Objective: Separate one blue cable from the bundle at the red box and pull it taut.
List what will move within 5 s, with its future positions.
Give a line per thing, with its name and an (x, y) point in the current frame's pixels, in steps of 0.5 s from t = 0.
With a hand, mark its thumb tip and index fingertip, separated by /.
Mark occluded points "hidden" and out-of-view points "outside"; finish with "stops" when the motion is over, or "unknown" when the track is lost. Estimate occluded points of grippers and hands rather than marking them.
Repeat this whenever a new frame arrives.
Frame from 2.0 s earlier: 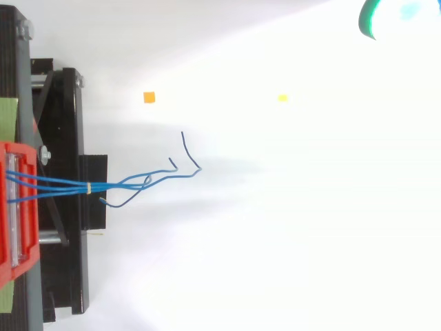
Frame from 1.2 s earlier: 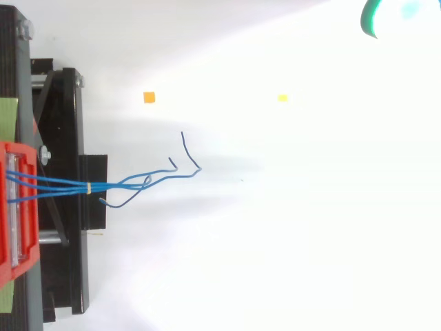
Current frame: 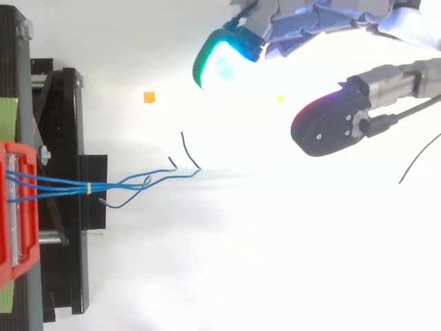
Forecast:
five-fingered robot hand: (292, 132)/(218, 93) (246, 152)/(186, 115) (200, 172)/(154, 137) (159, 190)/(126, 158) (139, 199)/(115, 173) (125, 205)/(108, 184) (115, 209)/(104, 190) (103, 209)/(98, 200) (94, 219)/(90, 210) (89, 232)/(83, 219) (89, 225)/(82, 213)

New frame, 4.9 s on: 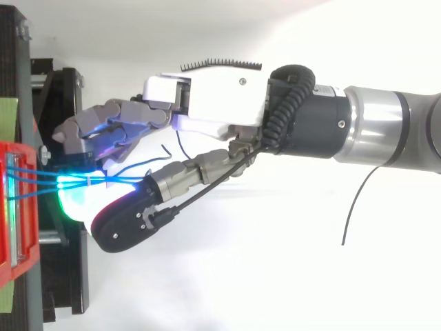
blue cable bundle: (103, 178) (103, 177) (105, 188) (105, 194) (106, 200) (114, 208) (112, 208) stops
five-fingered robot hand: (89, 228)/(83, 217) (87, 210)/(79, 198) (90, 223)/(78, 205) (87, 221)/(80, 212) (88, 224)/(84, 220) (96, 239)/(88, 231) (94, 240)/(88, 231) (94, 238)/(90, 231) (93, 235)/(91, 230) (89, 235)/(90, 231) (94, 234)/(92, 227)

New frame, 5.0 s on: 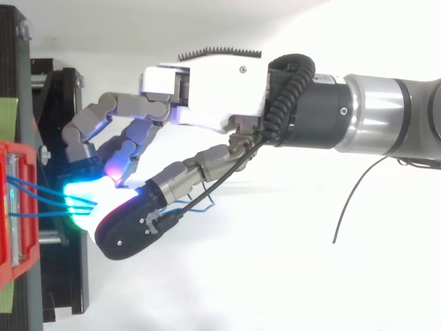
blue cable bundle: (112, 205) (112, 209) (114, 208) (115, 201) (113, 192) (114, 203) (116, 206) (117, 201) stops
five-fingered robot hand: (94, 234)/(92, 227) (101, 247)/(93, 230) (100, 248)/(91, 229) (92, 239)/(84, 223) (87, 227)/(85, 217) (97, 245)/(95, 224) (107, 258)/(100, 228) (99, 238)/(97, 224) (97, 232)/(98, 221) (99, 233)/(101, 221) (104, 238)/(102, 221)

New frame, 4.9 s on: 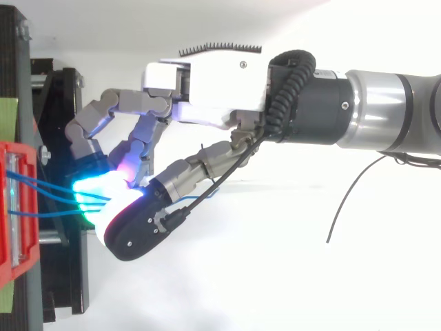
five-fingered robot hand: (101, 236)/(102, 221) (114, 248)/(103, 221) (105, 240)/(101, 223) (100, 237)/(99, 225) (108, 247)/(102, 226) (107, 243)/(104, 225) (100, 231)/(104, 223) (109, 243)/(106, 224) (102, 227)/(103, 226) (98, 228)/(104, 225) (111, 242)/(107, 226)

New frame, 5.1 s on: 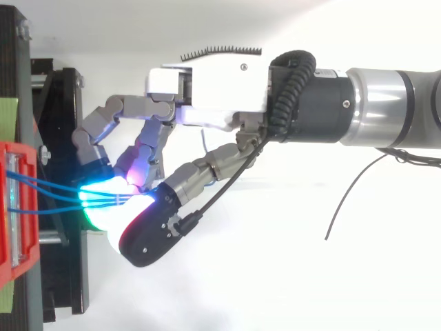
blue cable bundle: (117, 197) (119, 198) (121, 200) (119, 200) (118, 197) (117, 194) (117, 192) (118, 195) (117, 190) (114, 187) (113, 192)
five-fingered robot hand: (114, 245)/(107, 226) (105, 237)/(106, 226) (98, 232)/(105, 227) (104, 236)/(108, 226) (107, 237)/(105, 227) (104, 229)/(99, 224) (94, 220)/(97, 222) (98, 227)/(100, 223) (114, 237)/(99, 217) (100, 210)/(93, 213) (101, 222)/(94, 217)

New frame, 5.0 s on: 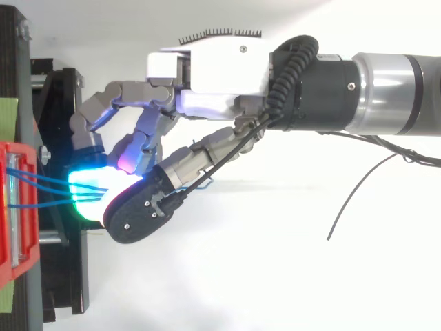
blue cable bundle: (113, 192) (113, 190) (113, 188) (114, 188) (115, 184) (119, 179) (118, 178) (118, 179) (118, 182) (120, 190) (119, 190)
five-fingered robot hand: (101, 222)/(94, 217) (96, 214)/(96, 220) (90, 207)/(97, 224) (100, 226)/(98, 221) (110, 232)/(102, 219) (95, 212)/(103, 216) (102, 223)/(106, 212) (95, 212)/(105, 212) (88, 203)/(105, 213) (92, 215)/(107, 218) (99, 227)/(106, 219)

